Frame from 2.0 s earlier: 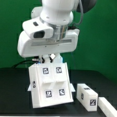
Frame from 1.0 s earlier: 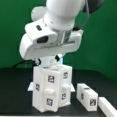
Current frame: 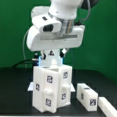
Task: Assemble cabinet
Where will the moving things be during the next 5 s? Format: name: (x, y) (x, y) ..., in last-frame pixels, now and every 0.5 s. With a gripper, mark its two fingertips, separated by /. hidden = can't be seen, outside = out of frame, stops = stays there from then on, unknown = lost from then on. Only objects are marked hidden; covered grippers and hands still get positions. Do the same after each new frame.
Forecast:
white cabinet body with doors: (52, 88) (52, 88) (52, 88) (53, 88) (54, 91) (57, 95) (60, 97) stops
gripper: (45, 59)/(60, 57) (42, 67)/(57, 65) (42, 69)/(57, 67) (42, 77)/(57, 75) (43, 80)/(59, 78) (45, 82)/(62, 80) (47, 81)/(64, 79) (51, 73)/(66, 71) (54, 73)/(70, 71) (64, 75)/(80, 73) (75, 82)/(91, 80)

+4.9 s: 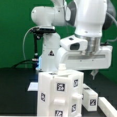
white rectangular cabinet top: (87, 97) (87, 97) (87, 97) (86, 95) (82, 84) (82, 82) (86, 81) (88, 84) (87, 87) (86, 92) (87, 95)
gripper: (73, 80)/(89, 79) (77, 88)/(93, 86) (76, 89)/(92, 87) (79, 88)/(86, 87) (74, 79)/(81, 78) (74, 73)/(80, 72) (81, 72)/(88, 73) (81, 76)/(86, 78) (84, 78)/(89, 81) (81, 79)/(85, 82) (86, 77)/(95, 83)

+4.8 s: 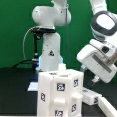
gripper: (82, 78)/(90, 83) (91, 71)/(101, 77) (89, 72)/(101, 75) (86, 75)/(100, 74) (85, 77)/(97, 75) (86, 79)/(98, 78) (81, 86)/(93, 84) (81, 87)/(92, 85) (80, 93)/(91, 90) (79, 96)/(90, 93) (79, 96)/(89, 93)

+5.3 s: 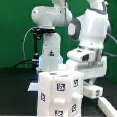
white rectangular cabinet top: (87, 89) (83, 64) (82, 61) (80, 55) (78, 49) (70, 51) (66, 53) (65, 56) (63, 58) (62, 59) (63, 60)
gripper: (80, 89)/(89, 86) (76, 66)/(87, 64) (76, 66)/(86, 64) (76, 53)/(86, 51) (71, 49)/(81, 47) (69, 48)/(79, 46) (56, 56)/(66, 53) (55, 58)/(65, 55) (57, 60)/(66, 56) (55, 60)/(64, 57) (56, 60)/(65, 57)

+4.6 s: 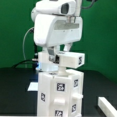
white rectangular cabinet top: (61, 59) (64, 60) (65, 60) (64, 61) (63, 62) (63, 65) (63, 66) (63, 66) (64, 66) (64, 66) (63, 66)
gripper: (54, 60)/(64, 57) (57, 60)/(66, 57) (57, 61)/(67, 58) (56, 61)/(66, 58) (56, 63)/(66, 61) (55, 66)/(66, 63) (56, 66)/(66, 64) (55, 66)/(67, 64) (53, 65)/(70, 65) (53, 65)/(72, 66) (57, 64)/(74, 67)

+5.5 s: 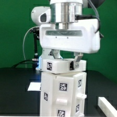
white rectangular cabinet top: (64, 66) (66, 66) (67, 66) stops
gripper: (60, 64)/(73, 67) (64, 65)/(70, 67) (67, 65)/(71, 68) (67, 59)/(75, 60) (65, 57)/(84, 58) (63, 57)/(86, 57) (63, 57)/(84, 56) (64, 57)/(81, 56) (66, 58)/(72, 56) (71, 59)/(67, 56) (71, 63)/(65, 61)

